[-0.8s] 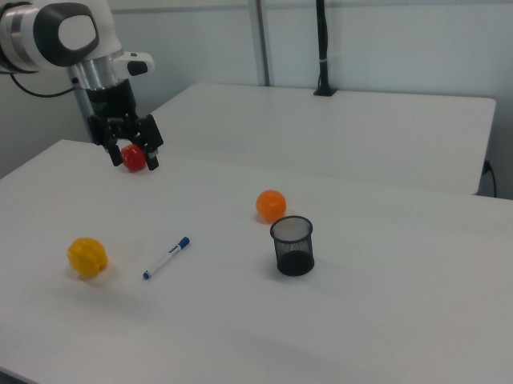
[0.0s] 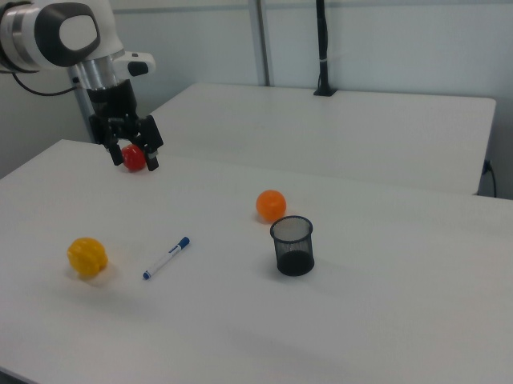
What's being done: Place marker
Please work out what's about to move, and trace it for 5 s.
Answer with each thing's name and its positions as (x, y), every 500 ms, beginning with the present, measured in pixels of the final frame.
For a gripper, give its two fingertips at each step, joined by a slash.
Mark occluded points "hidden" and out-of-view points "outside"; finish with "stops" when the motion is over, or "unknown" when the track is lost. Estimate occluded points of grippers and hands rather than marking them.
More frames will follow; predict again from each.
blue and white marker: (167, 258) (167, 258) (167, 258) (167, 258) (167, 258) (167, 258) (167, 258) (166, 258) (165, 258) (162, 251) (159, 229)
gripper: (153, 168)/(122, 164) (163, 174)/(133, 168) (180, 200)/(151, 193) (189, 226)/(162, 218) (189, 244)/(163, 236) (185, 251)/(167, 245) (181, 253)/(171, 249) (179, 252)/(173, 250) (178, 252)/(174, 250) (176, 248)/(172, 246) (159, 207)/(154, 206)

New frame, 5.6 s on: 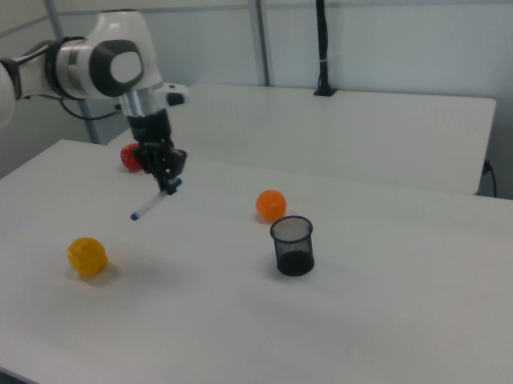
blue and white marker: (156, 199) (207, 194) (258, 189) (285, 193) (292, 204) (299, 216) (299, 228) (297, 238) stops
gripper: (171, 193)/(165, 192) (244, 205)/(237, 204) (283, 177)/(276, 176) (305, 176)/(300, 175) (313, 192)/(307, 190) (313, 198)/(307, 196) (317, 201)/(298, 194) (303, 188)/(275, 180) (228, 174)/(200, 170) (175, 172)/(142, 171) (165, 168)/(131, 165)

